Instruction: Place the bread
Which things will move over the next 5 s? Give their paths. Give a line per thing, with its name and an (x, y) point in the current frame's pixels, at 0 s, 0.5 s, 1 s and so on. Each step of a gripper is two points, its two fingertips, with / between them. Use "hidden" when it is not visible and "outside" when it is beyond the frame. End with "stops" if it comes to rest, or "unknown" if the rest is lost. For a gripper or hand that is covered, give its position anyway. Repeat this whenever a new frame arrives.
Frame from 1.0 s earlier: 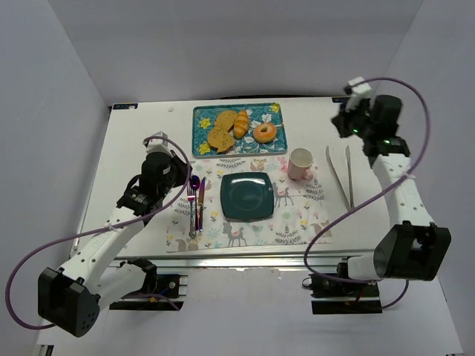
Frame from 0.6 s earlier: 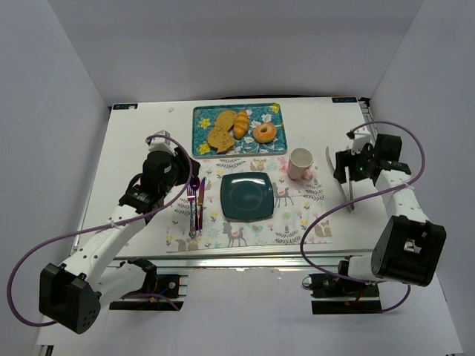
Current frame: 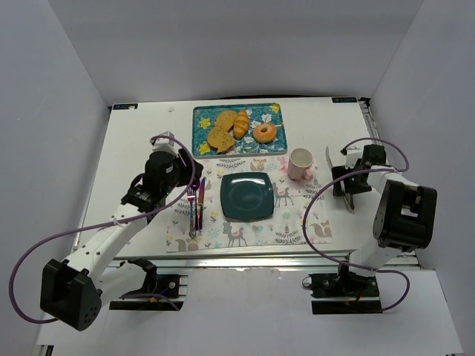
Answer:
metal tongs: (343, 178) (343, 177) (329, 124) (284, 122) (267, 129) (263, 139) (261, 141) (257, 141) stops
robot's left gripper: (187, 169)/(202, 165) (187, 177)/(196, 175) (185, 175)/(196, 172) (183, 174)/(195, 170) stops
robot's right gripper: (335, 194)/(353, 191) (343, 186)/(344, 186) (327, 136)/(332, 134) (281, 129)/(287, 128) (264, 135)/(270, 137) (263, 145)/(269, 150) (260, 144)/(267, 150) (256, 145)/(262, 152) (253, 144)/(258, 151) (252, 144)/(256, 152) (255, 147)/(257, 151)

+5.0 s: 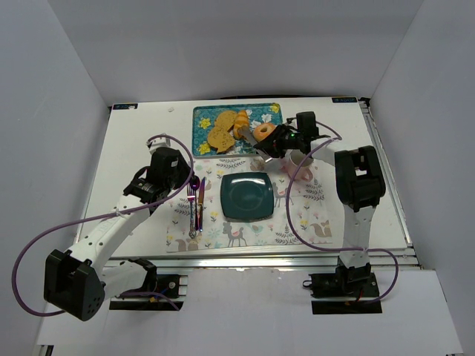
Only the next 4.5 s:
metal tongs: (255, 144) (257, 140) (271, 168) (288, 205) (290, 205) (288, 195) (303, 153) (343, 154) (342, 170) (344, 170)
croissant: (241, 124) (235, 114) (232, 152) (240, 204) stops
robot's right gripper: (255, 147)/(257, 151) (258, 144)/(260, 147) (274, 164)/(275, 162) (299, 212)/(301, 209) (298, 210)/(300, 206) (294, 200)/(297, 194) (300, 162)/(300, 162) (345, 165)/(347, 165) (338, 179)/(353, 179) (343, 151)/(366, 149)

